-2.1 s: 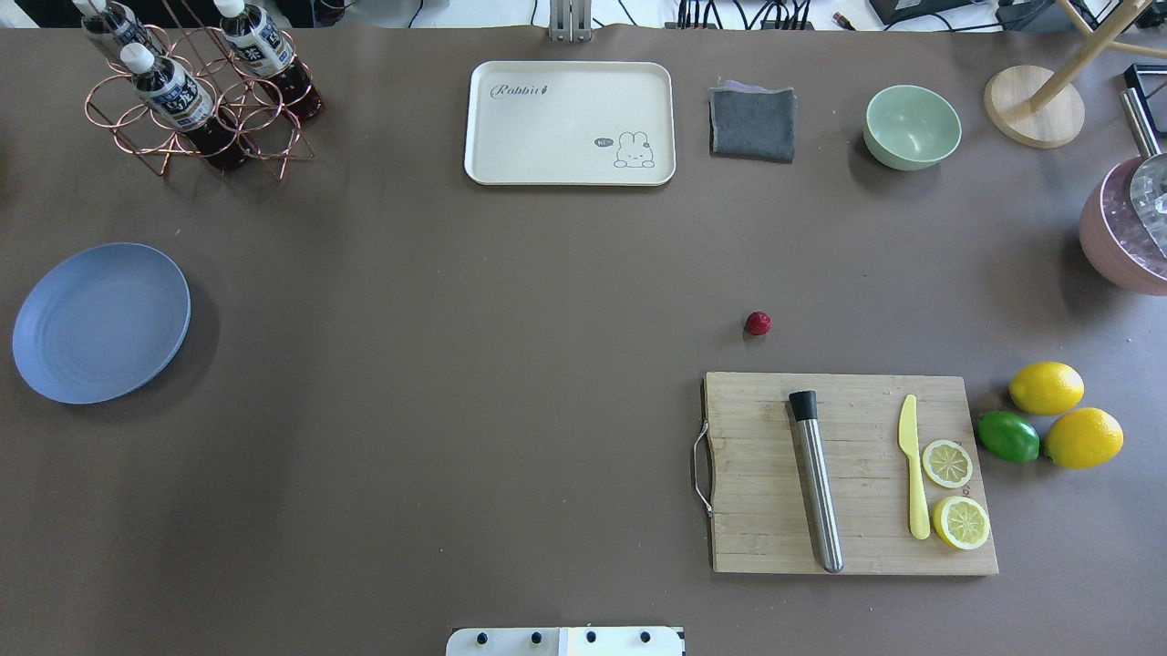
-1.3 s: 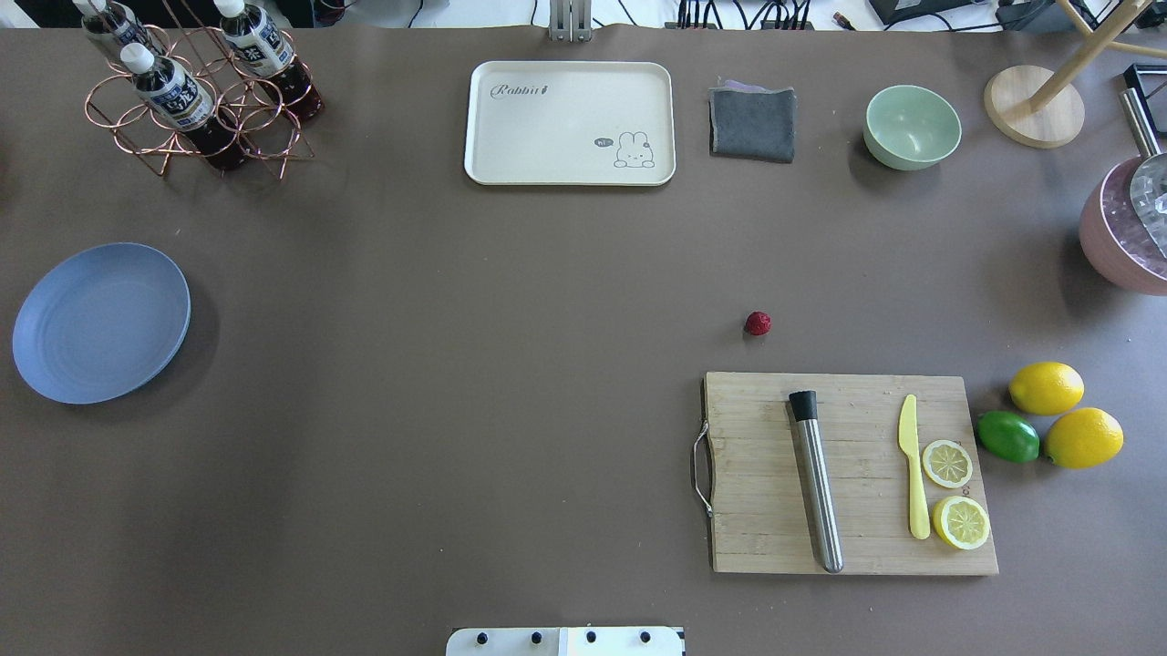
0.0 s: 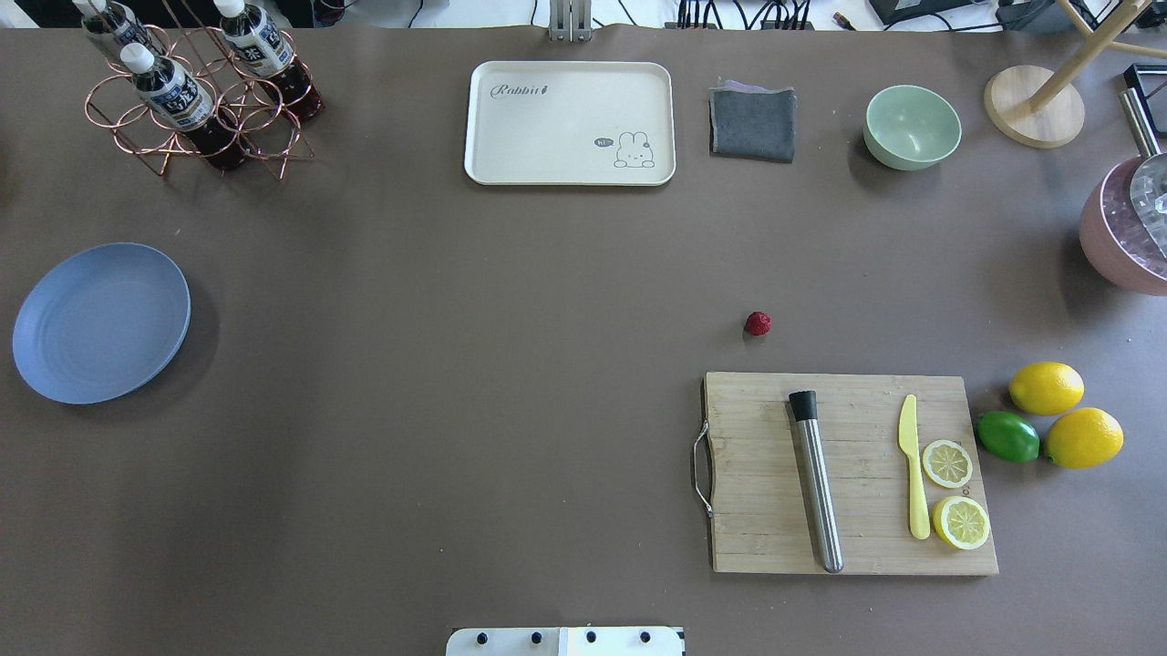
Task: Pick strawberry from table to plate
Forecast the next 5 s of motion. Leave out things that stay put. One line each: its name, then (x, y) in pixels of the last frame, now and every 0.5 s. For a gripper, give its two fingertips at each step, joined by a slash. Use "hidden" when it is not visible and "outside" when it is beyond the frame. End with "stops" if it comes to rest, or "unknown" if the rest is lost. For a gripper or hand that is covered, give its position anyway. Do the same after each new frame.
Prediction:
blue plate: (102, 323) (102, 323) (102, 323) (102, 323) (102, 323) (102, 323) (102, 323) (102, 323) (102, 323) (106, 321) (148, 309)
robot's left gripper: outside outside outside outside outside outside/(17, 270) (4, 285)/(60, 290) (10, 294)/(59, 300) (7, 302)/(51, 308) (19, 304)/(45, 308) (54, 304)/(56, 304)

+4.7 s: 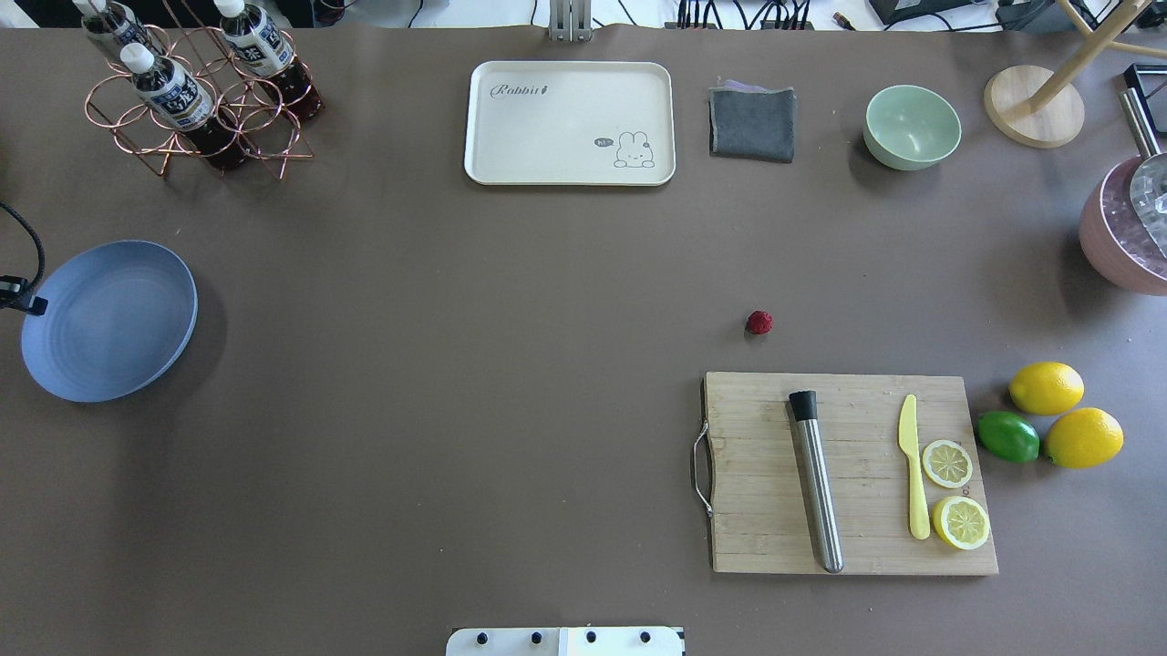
blue plate: (109, 321) (181, 300) (253, 279) (377, 285) (511, 326) (561, 366) (565, 371) (562, 379) stops
red strawberry: (759, 323) (759, 323) (759, 323) (759, 323) (759, 323) (759, 323) (759, 323) (760, 323) (758, 314) (731, 307) (669, 332)
robot's left gripper: (36, 305)/(41, 305) (70, 290)/(73, 290) (172, 272)/(175, 272) (317, 286)/(319, 285) (429, 342)/(432, 342) (471, 377)/(474, 376) (474, 381)/(477, 380) (467, 383)/(485, 379) (450, 381)/(501, 369) (378, 331)/(430, 320) (235, 289)/(290, 290)
robot's right gripper: outside outside (1086, 235)/(1152, 233) (934, 267)/(1003, 269) (817, 305)/(885, 307) (759, 314)/(824, 315) (736, 318)/(798, 319) (738, 321)/(784, 322) (748, 319)/(770, 319) (723, 302)/(746, 304) (618, 348)/(641, 352)

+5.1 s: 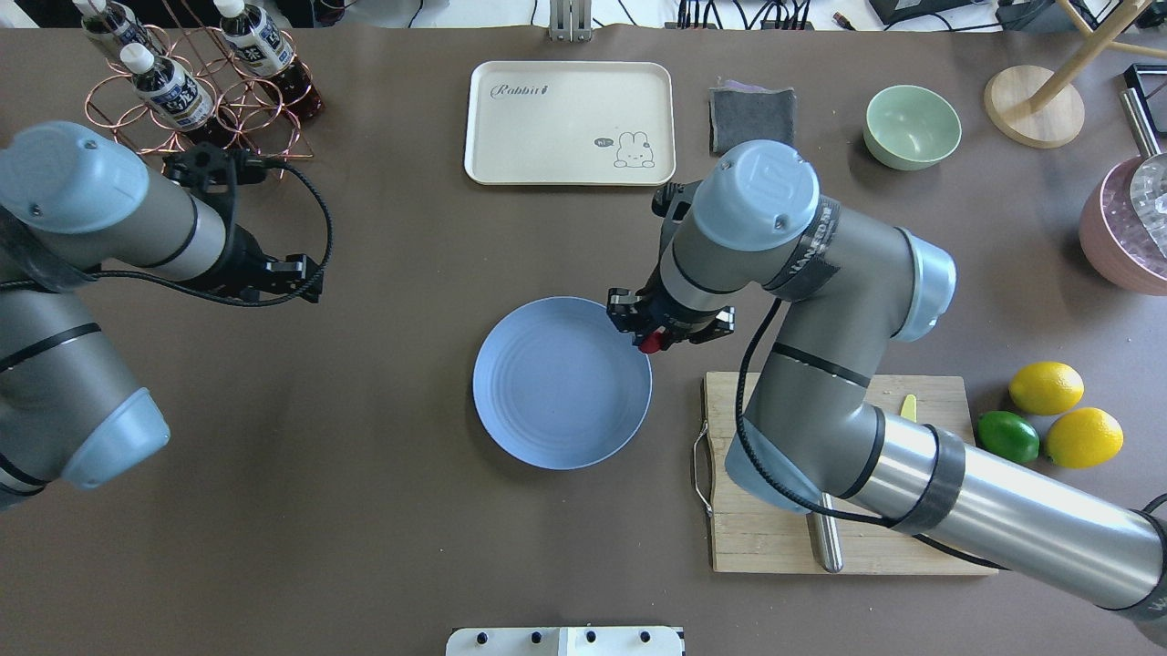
red strawberry: (649, 341) (592, 368) (571, 380) stops
robot's left gripper: (205, 283)/(260, 285) (172, 278)/(229, 281) (172, 278)/(229, 281) (167, 271)/(224, 273) (91, 256)/(151, 257) outside/(18, 252) outside outside outside stops
robot's right gripper: (591, 359)/(614, 363) (557, 379)/(580, 382) (546, 376)/(585, 382) (568, 324)/(637, 339) (798, 246)/(871, 252) (1109, 253)/outside outside outside stops

